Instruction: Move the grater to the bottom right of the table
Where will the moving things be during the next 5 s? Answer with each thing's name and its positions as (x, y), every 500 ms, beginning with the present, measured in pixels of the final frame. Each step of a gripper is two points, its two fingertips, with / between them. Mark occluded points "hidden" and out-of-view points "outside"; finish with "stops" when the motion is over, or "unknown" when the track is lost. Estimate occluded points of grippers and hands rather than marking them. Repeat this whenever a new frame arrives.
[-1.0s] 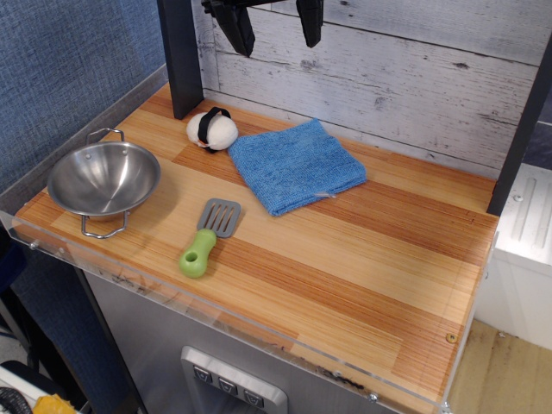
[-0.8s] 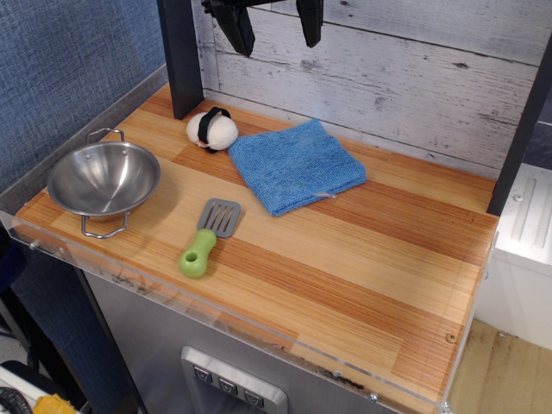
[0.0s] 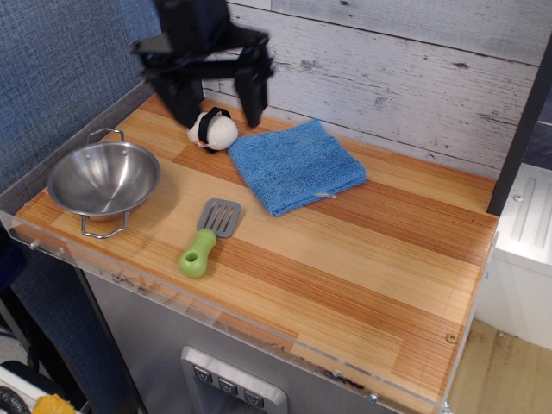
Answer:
green-handled grey slotted spatula: (210, 237) (210, 237) (210, 237) (210, 237) (210, 237) (195, 219) (212, 161) (300, 148) (348, 192) (387, 229) (407, 267)
black robot gripper: (190, 128)/(254, 127) (157, 183)/(221, 186) (154, 235)/(216, 241) (166, 261)/(221, 267) (178, 270)/(210, 275) (160, 255)/(195, 257) (175, 196)/(215, 196) (271, 184)/(313, 184) (323, 230)/(363, 232) (363, 268)/(403, 272) (384, 307)/(424, 310)

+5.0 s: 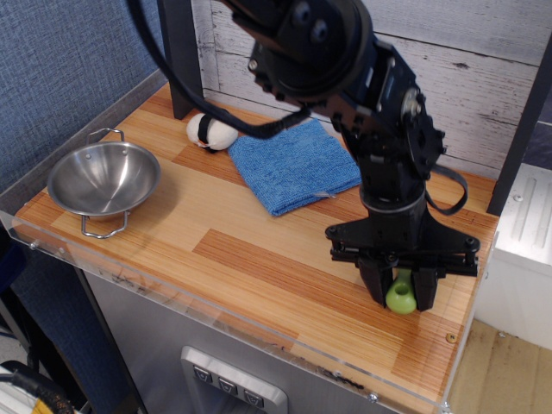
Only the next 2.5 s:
black robot gripper: (384, 307)/(424, 310) (382, 309)/(426, 313) (373, 304)/(441, 310) (348, 295)/(422, 299) (338, 248)/(420, 248) (315, 209)/(400, 204)

